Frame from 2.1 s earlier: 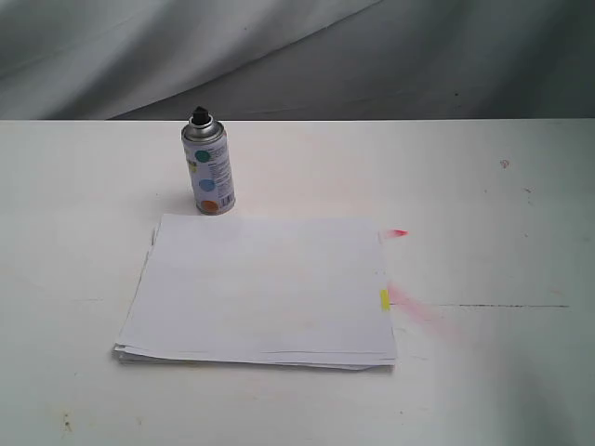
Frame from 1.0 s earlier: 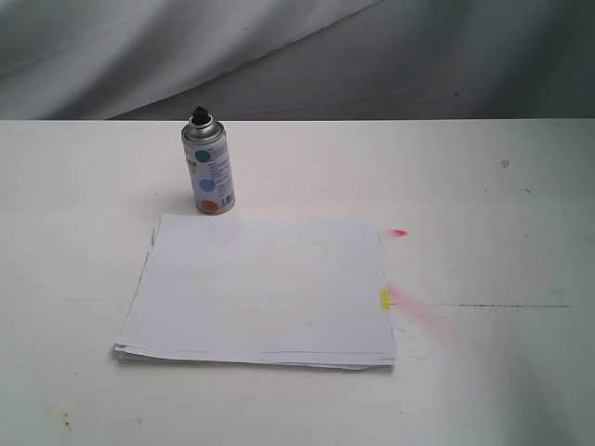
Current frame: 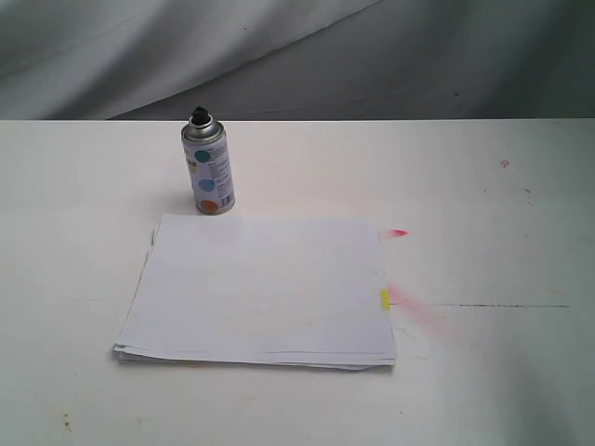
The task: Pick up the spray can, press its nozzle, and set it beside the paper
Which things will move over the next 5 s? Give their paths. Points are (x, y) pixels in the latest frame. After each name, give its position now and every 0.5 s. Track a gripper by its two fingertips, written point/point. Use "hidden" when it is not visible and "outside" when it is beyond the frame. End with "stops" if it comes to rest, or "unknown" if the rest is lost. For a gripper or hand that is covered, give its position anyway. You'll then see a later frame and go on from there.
left gripper: outside outside outside (121, 187)/(160, 188) (152, 196)/(196, 198) (153, 195)/(221, 200) (154, 198)/(227, 202) (177, 187)/(244, 192) (181, 180)/(244, 186) (183, 178)/(244, 187) (191, 169)/(251, 176)

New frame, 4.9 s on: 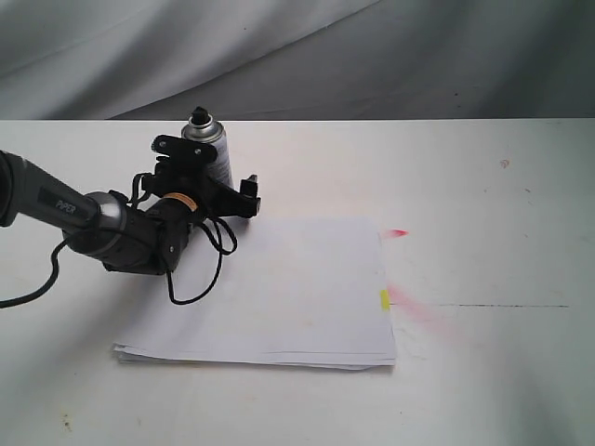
spray can with coloured dots: (208, 164) (208, 154) (207, 145) (200, 151) (188, 168) (176, 184) (166, 177) (155, 170) (204, 178) (209, 192) (214, 197)
left gripper: (192, 171)/(253, 178) (190, 161)/(243, 168) (188, 152)/(233, 158) (178, 157)/(221, 170) (164, 173)/(207, 197) (150, 190)/(192, 224) (135, 181)/(171, 218) (120, 172)/(150, 213) (165, 175)/(186, 220) (171, 182)/(187, 232) (175, 184)/(188, 237)

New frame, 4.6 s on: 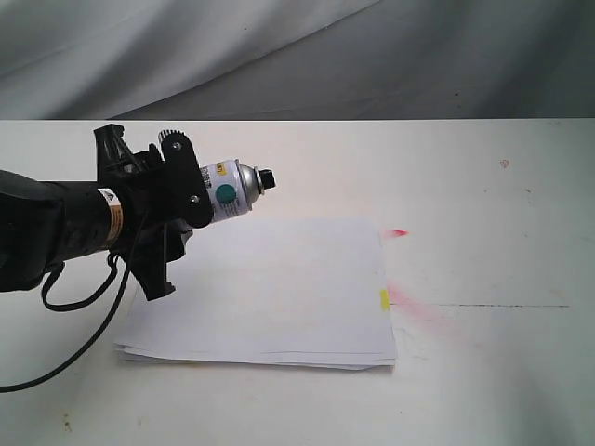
spray can with coloured dots: (210, 195) (215, 198) (219, 200) (223, 203) (223, 203) (223, 203) (223, 203) (223, 202) (223, 202) (221, 202) (213, 201)
left gripper: (172, 183)/(187, 234) (176, 185)/(188, 237) (181, 186)/(190, 241) (184, 188)/(191, 243) (184, 188)/(191, 243) (184, 188)/(191, 243) (184, 188)/(192, 242) (184, 187)/(192, 242) (184, 187)/(192, 242) (183, 187)/(192, 241) (179, 185)/(187, 239)
right gripper: outside outside outside outside outside (436, 31)/(438, 46) (397, 124)/(398, 136) (332, 178)/(334, 190) (311, 180)/(314, 193) (293, 186)/(296, 199) (278, 189)/(281, 202)

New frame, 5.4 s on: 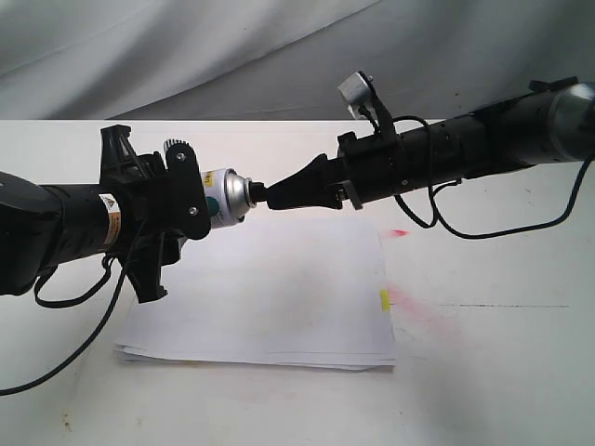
spray can with coloured dots: (206, 201) (206, 201) (206, 201) (216, 201) (216, 197) (166, 105) (37, 48) (19, 78) (17, 94) (11, 90) (15, 15)
left gripper: (175, 184)/(184, 238) (175, 184)/(184, 238) (175, 184)/(184, 238) (181, 191)/(204, 240) (181, 190)/(205, 238) (132, 118)/(180, 142) (6, 56)/(61, 53) (0, 89)/(43, 83) (0, 102)/(43, 97) (0, 95)/(38, 92) (2, 15)/(42, 15)
right gripper: (267, 191)/(270, 204) (265, 189)/(268, 202) (263, 188)/(267, 201) (311, 144)/(314, 158) (410, 122)/(412, 137) (429, 108)/(433, 125) (498, 82)/(505, 103) (560, 52)/(567, 80) (573, 57)/(579, 85) (583, 60)/(589, 89) (583, 60)/(589, 89)

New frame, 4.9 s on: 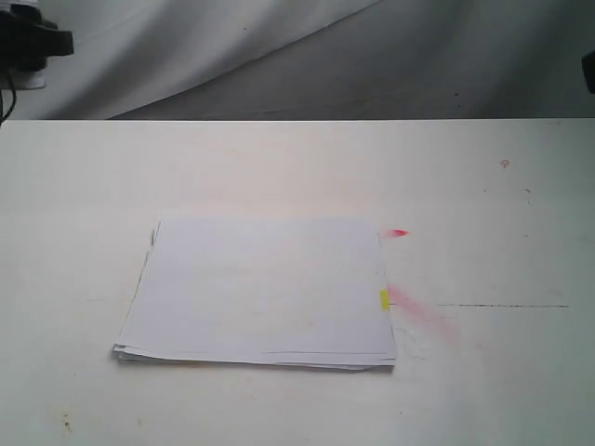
spray can with coloured dots: (8, 16) (39, 11) (78, 125) (90, 171) (88, 181) (89, 187) (89, 194) stops
left gripper: (0, 14)/(34, 14) (11, 20)/(74, 20) (58, 143)/(116, 140) (68, 183)/(124, 182) (67, 189)/(123, 187) (65, 190)/(127, 188) (64, 191)/(130, 190) (44, 153)/(115, 154) (11, 89)/(87, 93) outside outside
right gripper: (583, 60)/(589, 89) (583, 60)/(589, 89) (583, 60)/(589, 89) (583, 60)/(589, 89) (583, 60)/(589, 89) (583, 60)/(589, 89) (583, 60)/(589, 89) (583, 60)/(589, 89) (583, 57)/(589, 86) (583, 46)/(589, 75) (585, 0)/(589, 27)

